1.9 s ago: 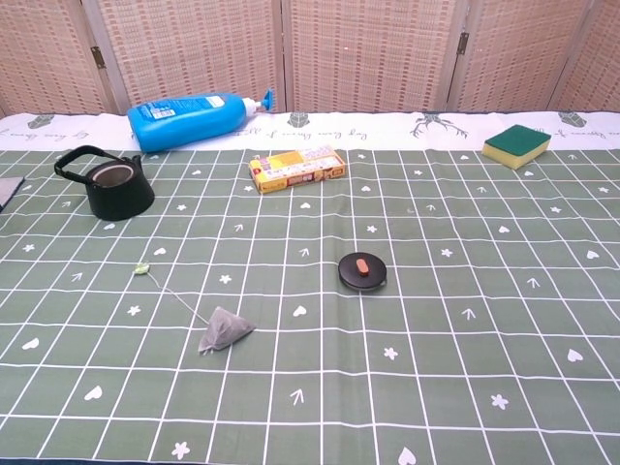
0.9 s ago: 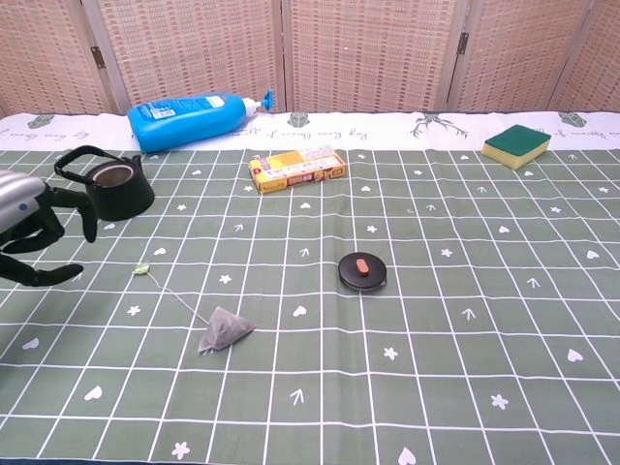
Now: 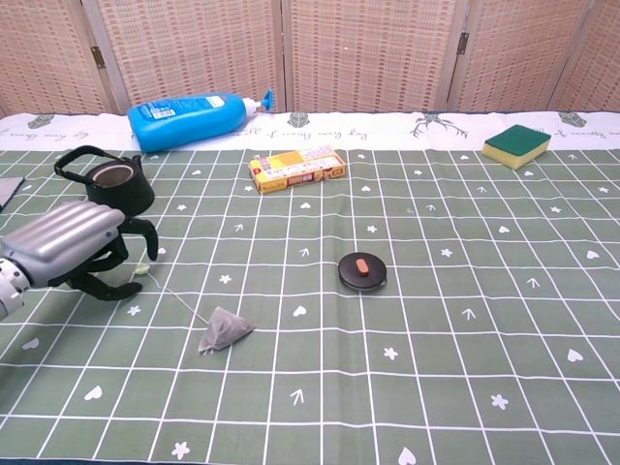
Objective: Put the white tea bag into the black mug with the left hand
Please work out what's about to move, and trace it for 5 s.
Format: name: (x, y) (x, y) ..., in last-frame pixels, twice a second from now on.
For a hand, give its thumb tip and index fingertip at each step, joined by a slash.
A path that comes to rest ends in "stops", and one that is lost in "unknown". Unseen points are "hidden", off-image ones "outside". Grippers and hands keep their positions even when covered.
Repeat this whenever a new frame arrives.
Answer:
white tea bag: (226, 329) (225, 329) (223, 328) (217, 323) (214, 322) (206, 313) (184, 285) (156, 201) (138, 157) (121, 136) (98, 155)
left robot hand: (140, 286)/(153, 259) (145, 279)/(152, 263) (146, 273)/(147, 267) (140, 271)/(137, 263) (132, 263)/(128, 258) (125, 232)/(117, 229) (114, 178)/(105, 173) (115, 91)/(107, 85) (100, 50)/(93, 44) (79, 30)/(71, 23) (60, 45)/(53, 39)

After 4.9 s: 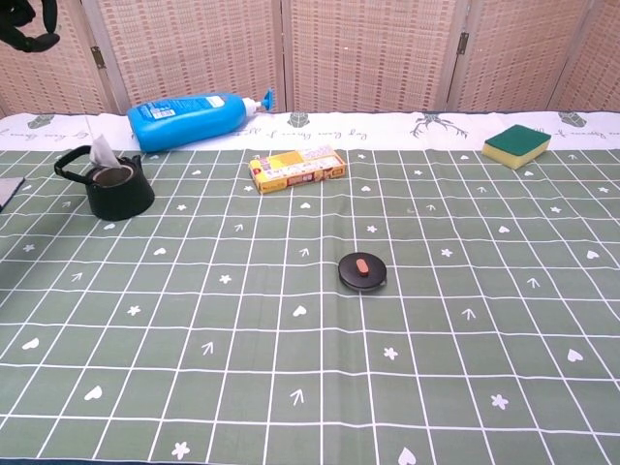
white tea bag: (104, 154) (84, 158) (99, 161) (113, 176) stops
left robot hand: (58, 37)/(50, 31) (69, 67)/(63, 61) (88, 67)/(81, 61) (99, 124)/(93, 119) (96, 192)/(91, 187) (93, 232)/(88, 227) (91, 246)/(93, 219) (85, 243)/(104, 185) (82, 224)/(114, 160) (91, 208)/(124, 162) (92, 215)/(121, 171)

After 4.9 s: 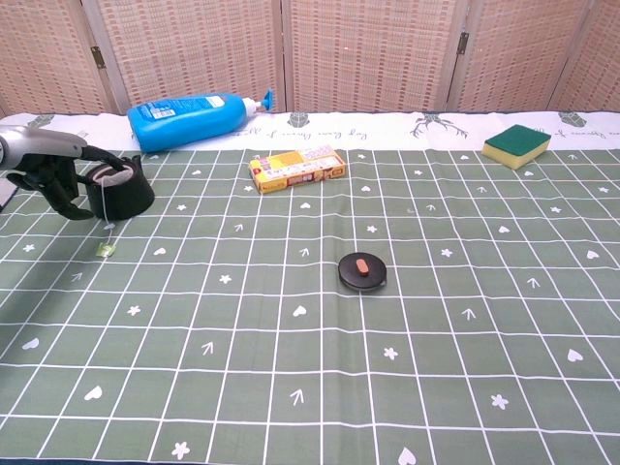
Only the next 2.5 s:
left robot hand: (93, 214)/(123, 170) (86, 221)/(112, 178) (95, 219)/(124, 177) (89, 190)/(118, 133) outside outside

